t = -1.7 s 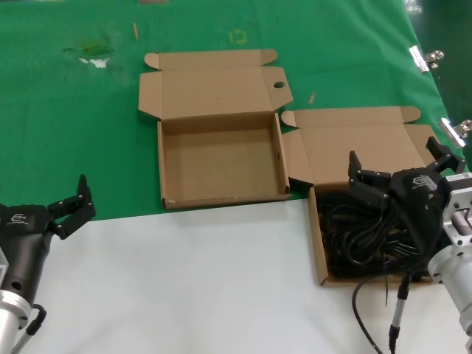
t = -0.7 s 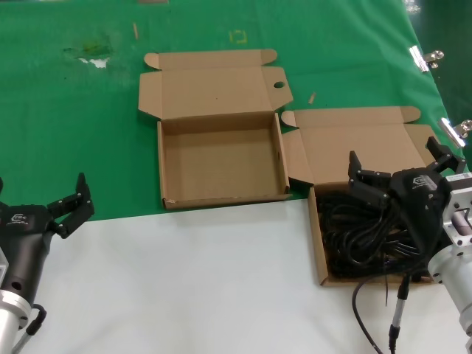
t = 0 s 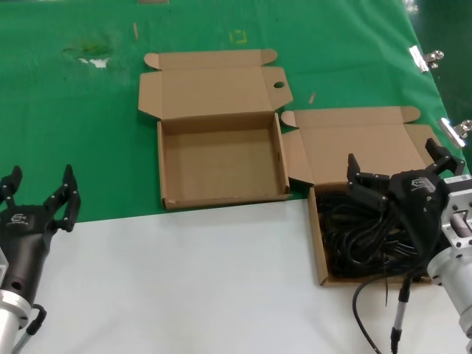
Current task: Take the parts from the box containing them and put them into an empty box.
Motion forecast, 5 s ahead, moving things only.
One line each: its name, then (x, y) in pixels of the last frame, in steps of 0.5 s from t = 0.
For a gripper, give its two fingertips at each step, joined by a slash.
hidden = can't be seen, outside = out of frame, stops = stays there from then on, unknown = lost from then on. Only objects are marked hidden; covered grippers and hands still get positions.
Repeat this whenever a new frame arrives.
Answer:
bundled black power cord: (378, 230) (378, 230) (378, 230) (378, 230) (378, 230) (378, 230) (378, 230) (378, 230) (376, 228) (372, 222) (367, 215)
robot's left gripper: (17, 168)/(67, 168) (32, 165)/(54, 165) (40, 164)/(47, 164) stops
robot's right gripper: (351, 157)/(426, 142) (346, 157)/(421, 136) (338, 171)/(403, 125) (357, 208)/(389, 133) (387, 244)/(383, 165) (400, 245)/(377, 176) (403, 247)/(376, 183) (399, 242)/(376, 188) (388, 234)/(375, 198) (385, 227)/(378, 210) (381, 221)/(379, 215)

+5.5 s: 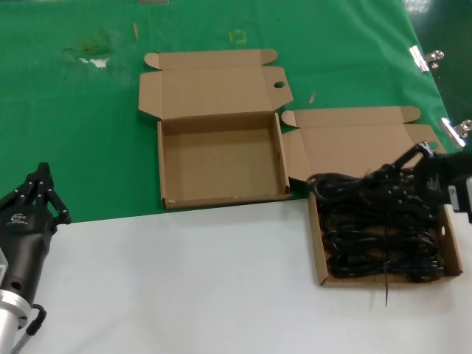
bundled black power cord: (355, 188) (298, 167) (241, 146) (228, 147) (226, 152) (225, 157) stops
robot's right gripper: (371, 190)/(369, 183) (318, 157)/(316, 151) (253, 145)/(251, 138) (220, 150)/(217, 144) (222, 153)/(219, 148) (230, 159)/(226, 152) (236, 150)/(230, 132) (255, 137)/(257, 92) (291, 142)/(306, 78) (310, 146)/(333, 76) (300, 145)/(333, 78)

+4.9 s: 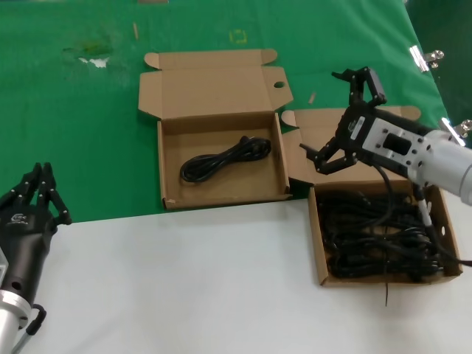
robot's left gripper: (39, 164)/(47, 164) (30, 165)/(56, 165) (15, 168)/(68, 168) (0, 174)/(79, 173) outside/(82, 176) stops
robot's right gripper: (302, 145)/(332, 77) (295, 144)/(339, 82) (299, 143)/(357, 92) (315, 144)/(383, 107) (342, 150)/(416, 131) (353, 154)/(428, 141) stops

